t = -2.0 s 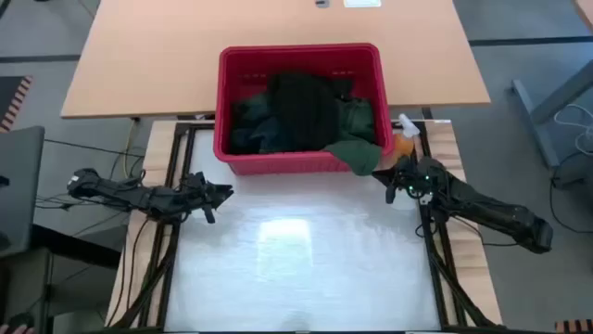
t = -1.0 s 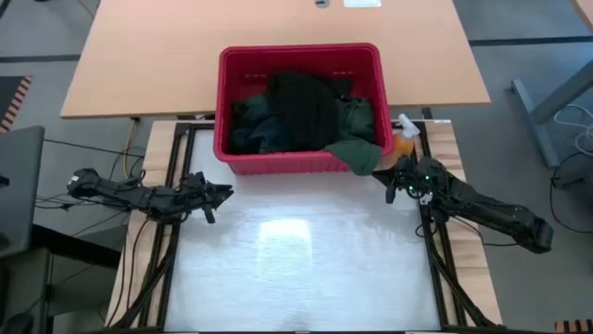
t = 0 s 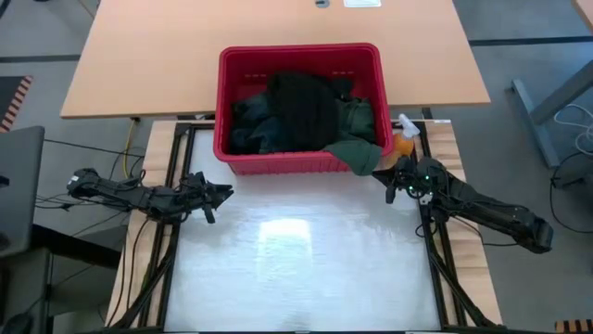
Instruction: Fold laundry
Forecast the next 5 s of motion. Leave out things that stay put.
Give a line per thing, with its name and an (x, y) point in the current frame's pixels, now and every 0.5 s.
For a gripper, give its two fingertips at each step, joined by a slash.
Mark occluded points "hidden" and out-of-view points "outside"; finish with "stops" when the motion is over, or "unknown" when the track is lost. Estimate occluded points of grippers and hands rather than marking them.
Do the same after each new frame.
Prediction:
left gripper: (233, 192)/(233, 187) (233, 192)/(233, 187) (236, 198)/(235, 194) (244, 190)/(244, 185) (259, 168)/(259, 162) (264, 138)/(264, 128) (268, 132)/(270, 120) (269, 136)/(277, 126) (271, 139)/(284, 131) (266, 132)/(275, 124) (260, 118)/(260, 111)
right gripper: (372, 175)/(372, 172) (372, 175)/(372, 172) (372, 175)/(372, 172) (378, 161)/(378, 158) (364, 156)/(365, 152) (329, 162)/(329, 155) (313, 167)/(313, 157) (312, 166)/(313, 152) (297, 157)/(299, 141) (276, 140)/(279, 122) (284, 118)/(287, 110)

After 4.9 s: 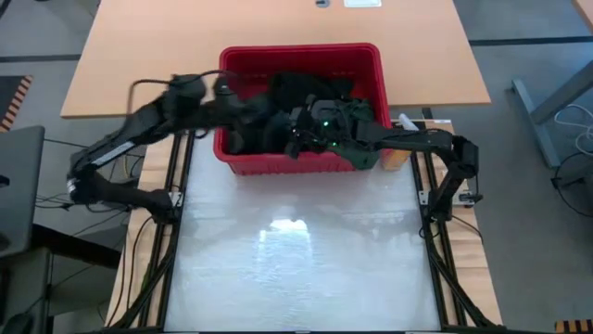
dark blue jeans: (262, 125) (282, 100) (324, 74) (343, 128) (304, 156) (305, 160) (307, 169) (309, 173) (309, 173) (309, 173) (311, 183)
left gripper: (265, 115)/(265, 108) (244, 128)/(244, 122) (245, 131)/(245, 126) (248, 131)/(248, 126) (250, 130)/(250, 125) (250, 132)/(250, 128) (250, 133)/(250, 129) (249, 136)/(249, 131) (248, 140)/(248, 135) stops
right gripper: (279, 135)/(282, 126) (314, 55)/(316, 49) (408, 5)/(410, 0) (459, 104)/(458, 97) (359, 190)/(358, 185) (352, 202)/(350, 193) (350, 219)/(345, 204) (327, 186)/(325, 169) (298, 158)/(300, 143) (296, 147)/(298, 140) (336, 169)/(336, 164)

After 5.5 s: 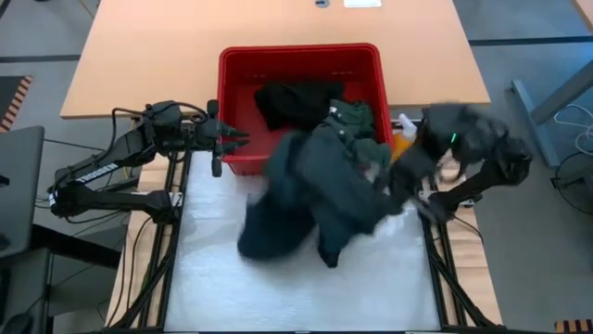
dark blue jeans: (313, 195) (312, 215) (311, 236) (310, 252) (310, 252) (311, 253) (309, 253) (307, 253) (306, 243) (306, 218) (279, 162)
left gripper: (249, 143)/(249, 135) (263, 162)/(266, 153) (278, 181)/(283, 171) (289, 199)/(298, 187) (289, 208)/(297, 194) (286, 216)/(294, 202) (282, 218)/(288, 207) (278, 220)/(282, 213) (273, 207)/(275, 202) (264, 173)/(266, 168) (220, 99)/(219, 94)
right gripper: (385, 199)/(383, 193) (384, 210)/(381, 204) (383, 221)/(379, 216) (384, 228)/(380, 222) (385, 216)/(381, 205) (392, 225)/(389, 210) (388, 223)/(386, 212) (383, 222)/(383, 214) (377, 205)/(377, 200) (368, 167)/(368, 162) (347, 81)/(348, 76)

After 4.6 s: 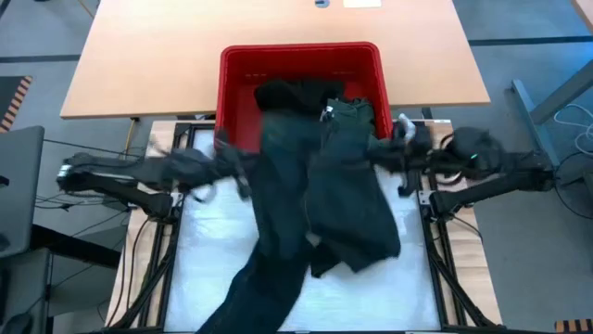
dark blue jeans: (306, 212) (270, 143) (268, 111) (280, 137) (290, 183) (301, 228) (304, 243) (305, 243) (306, 243) stops
left gripper: (262, 163)/(263, 159) (204, 76)/(203, 70) (196, 52)/(194, 46) (212, 93)/(211, 88) (228, 151)/(229, 146) (245, 209)/(247, 204) (247, 228)/(255, 219) (249, 226)/(257, 217) (253, 224)/(260, 216) (258, 221)/(262, 215) (262, 219)/(265, 214)
right gripper: (365, 157)/(365, 151) (340, 54)/(341, 48) (337, 28)/(339, 23) (344, 76)/(345, 70) (352, 140)/(351, 135) (359, 205)/(357, 200) (361, 226)/(359, 222) (361, 227)/(358, 222) stops

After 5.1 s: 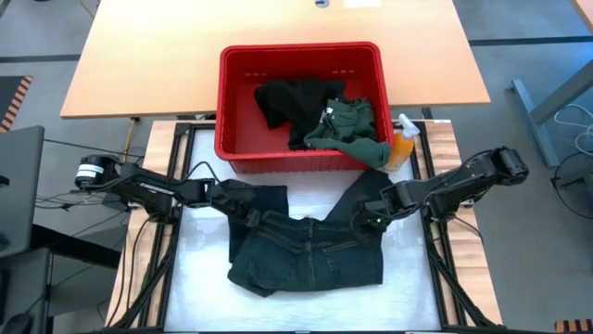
dark blue jeans: (310, 242) (298, 221) (300, 215) (302, 208) (304, 203) (303, 205) (303, 206) (303, 208) (304, 210) (304, 208) (306, 202)
left gripper: (262, 219)/(265, 214) (258, 184)/(258, 179) (269, 178)/(269, 173) (279, 172)/(280, 167) (289, 167)/(289, 163) (291, 169)/(291, 164) (289, 174)/(291, 167) (291, 180)/(294, 170) (296, 180)/(298, 171) (291, 174)/(292, 166) (273, 165)/(274, 153)
right gripper: (358, 229)/(355, 225) (348, 203)/(347, 198) (333, 191)/(332, 186) (317, 179)/(317, 174) (303, 170)/(304, 165) (298, 172)/(299, 167) (295, 175)/(296, 170) (295, 178)/(296, 173) (296, 179)/(296, 174) (297, 175)/(298, 170) (302, 167)/(303, 162)

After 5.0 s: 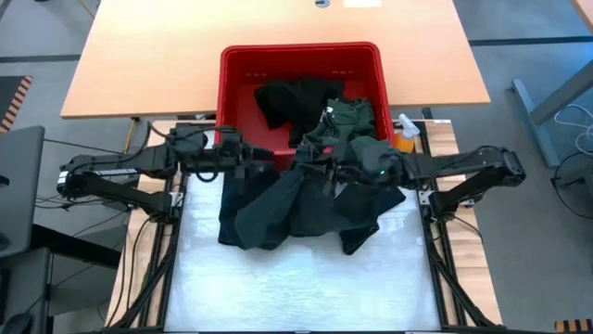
dark blue jeans: (306, 202) (304, 210) (304, 211) (303, 214) (303, 215) (303, 215) (302, 199) (295, 178) (282, 167) (268, 149) (262, 130)
left gripper: (273, 165)/(274, 153) (269, 173)/(276, 153) (284, 181)/(300, 163) (296, 199)/(311, 188) (298, 206)/(309, 199) (300, 207)/(306, 202) (294, 187)/(297, 183) (270, 153)/(272, 148) (239, 120)/(240, 114) (222, 90)/(221, 84) (206, 50)/(203, 44)
right gripper: (302, 167)/(303, 162) (305, 203)/(303, 199) (307, 205)/(305, 200) (307, 211)/(305, 207) (308, 213)/(305, 209) (308, 213)/(304, 206) (326, 193)/(323, 181) (346, 179)/(342, 161) (335, 176)/(332, 154) (313, 175)/(311, 153) (324, 148)/(322, 132)

